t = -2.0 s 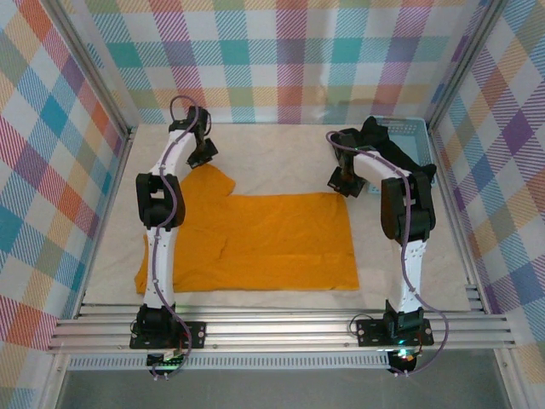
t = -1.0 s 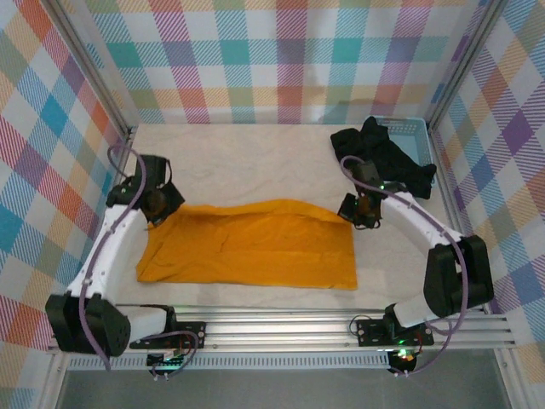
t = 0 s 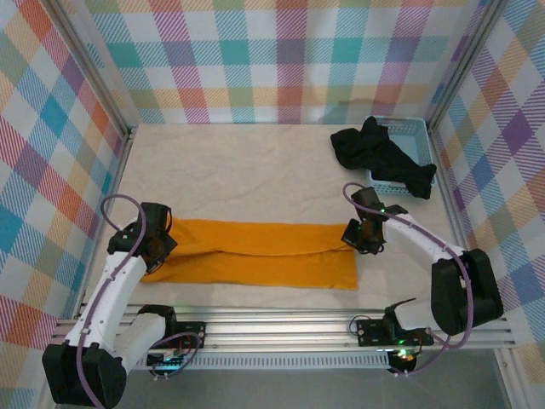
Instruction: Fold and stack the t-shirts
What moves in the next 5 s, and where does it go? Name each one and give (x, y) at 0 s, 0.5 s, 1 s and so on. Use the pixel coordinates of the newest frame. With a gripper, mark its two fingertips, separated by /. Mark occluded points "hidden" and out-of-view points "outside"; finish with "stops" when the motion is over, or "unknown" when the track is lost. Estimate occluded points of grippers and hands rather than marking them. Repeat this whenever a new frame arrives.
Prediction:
robot's left gripper: (153, 248)/(153, 248) (156, 257)/(156, 257) (162, 250)/(162, 250) (173, 252)/(174, 252) (166, 254)/(166, 254) (165, 256)/(165, 256) (160, 265)/(161, 265) (156, 263)/(161, 259) (169, 244)/(184, 235) (193, 241)/(204, 237) (198, 245)/(199, 244)
robot's right gripper: (355, 241)/(355, 241) (356, 240)/(361, 242) (353, 237)/(359, 239) (353, 235)/(359, 238) (352, 235)/(357, 238) (351, 236)/(357, 238) (348, 235)/(354, 237) (348, 235)/(354, 237) (342, 232)/(348, 235) (336, 231)/(343, 234) (335, 229)/(342, 232)

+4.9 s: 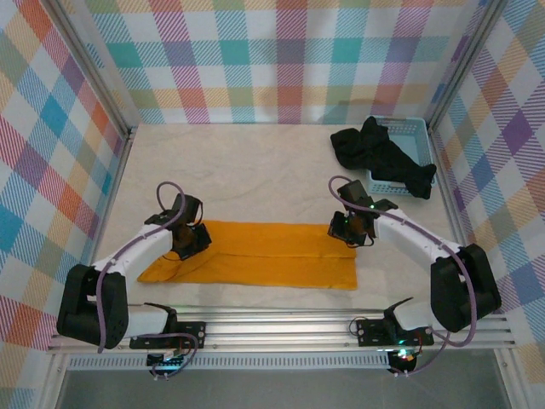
orange t-shirt: (250, 253) (250, 253) (250, 253) (250, 253) (250, 253) (250, 253) (251, 250) (254, 243) (259, 239) stops
robot's left gripper: (200, 244)/(200, 243) (183, 250)/(200, 243) (192, 252)/(204, 247) (203, 260)/(208, 258) (192, 275)/(206, 269) (151, 264)/(160, 251) (154, 259)/(163, 247) (161, 250)/(166, 243) (167, 242)/(173, 234) (166, 260)/(174, 251) (172, 261)/(178, 253)
robot's right gripper: (335, 230)/(342, 232) (335, 229)/(341, 231) (335, 229)/(341, 231) (335, 229)/(341, 231) (334, 229)/(340, 232) (317, 226)/(323, 228) (311, 236)/(319, 238) (323, 221)/(329, 225) stops

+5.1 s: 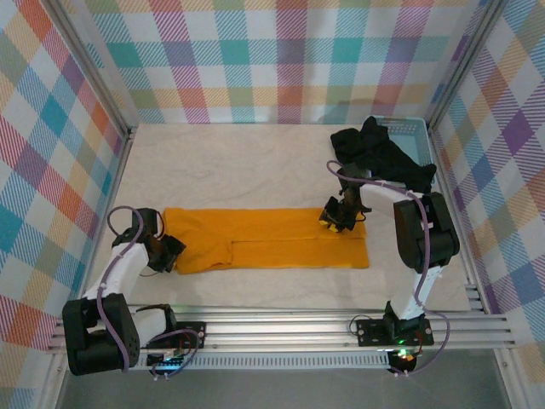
orange t-shirt: (261, 239) (261, 239) (261, 239) (261, 239) (264, 234) (272, 224) (279, 213) stops
robot's left gripper: (171, 259)/(178, 250) (179, 253)/(179, 253) (171, 249)/(171, 248) (157, 247)/(168, 237) (190, 248)/(197, 241) (205, 195)/(212, 190) (266, 148)/(272, 143) (253, 135)/(264, 126) (230, 263)/(242, 258) (242, 283)/(253, 279) (256, 281)/(256, 281)
robot's right gripper: (326, 221)/(332, 225) (326, 221)/(332, 225) (326, 221)/(332, 225) (325, 213)/(335, 218) (333, 221)/(342, 223) (330, 243)/(339, 246) (284, 259)/(293, 262) (274, 233)/(288, 237) (316, 264)/(327, 269) (304, 280)/(314, 284) (306, 283)/(306, 283)

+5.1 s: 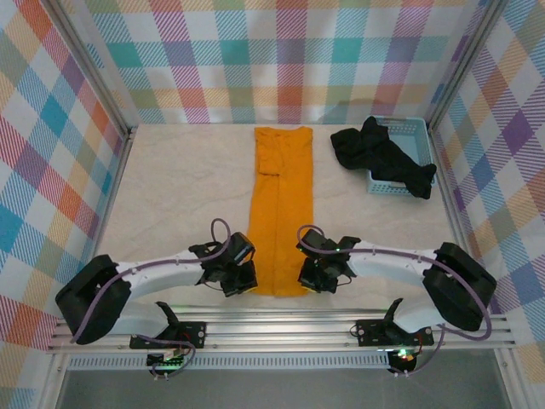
orange t-shirt: (279, 214) (279, 202) (279, 191) (280, 186) (280, 186) (280, 186) (280, 186) (281, 176) (277, 203) (273, 230) (272, 217)
robot's left gripper: (253, 283)/(254, 283) (252, 278)/(252, 278) (251, 219)/(251, 219) (259, 190)/(260, 190) (243, 200)/(256, 192) (247, 235)/(257, 225) (252, 233)/(255, 230) (254, 207)/(254, 207) (249, 208)/(249, 208) (246, 270)/(246, 270) (242, 231)/(243, 231)
robot's right gripper: (307, 282)/(307, 282) (308, 278)/(308, 278) (304, 214)/(305, 214) (307, 193)/(307, 193) (310, 189)/(323, 197) (304, 234)/(316, 242) (306, 235)/(311, 239) (302, 209)/(303, 209) (305, 213)/(305, 213) (304, 276)/(304, 276) (307, 222)/(307, 222)

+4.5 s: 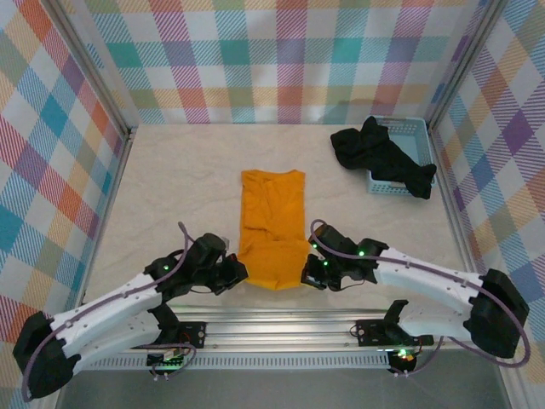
orange t-shirt: (273, 230) (272, 217) (272, 207) (273, 204) (274, 200) (263, 192) (208, 163) (184, 151) stops
robot's left gripper: (246, 271)/(246, 270) (243, 232)/(243, 232) (248, 176)/(248, 176) (240, 194)/(251, 183) (270, 237)/(278, 223) (267, 211)/(267, 211) (195, 171)/(195, 170) (165, 162)/(165, 161) (181, 162)/(181, 162) (159, 152)/(169, 126) (136, 214)/(163, 196)
robot's right gripper: (304, 276)/(304, 276) (307, 223)/(307, 223) (306, 174)/(306, 174) (305, 168)/(317, 177) (315, 214)/(327, 224) (318, 211)/(329, 221) (318, 214)/(330, 225) (312, 211)/(325, 221) (312, 209)/(324, 219) (327, 183)/(350, 196) (378, 198)/(409, 207)

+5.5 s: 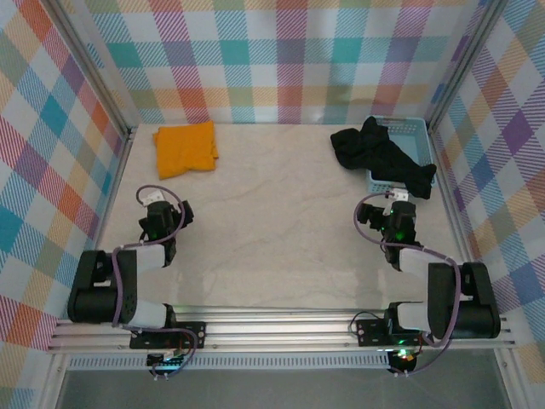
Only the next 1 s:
robot's left gripper: (151, 213)/(179, 204) (161, 203)/(190, 197) (162, 202)/(191, 197)
robot's right gripper: (370, 202)/(399, 207) (366, 198)/(394, 199) (366, 192)/(394, 193)

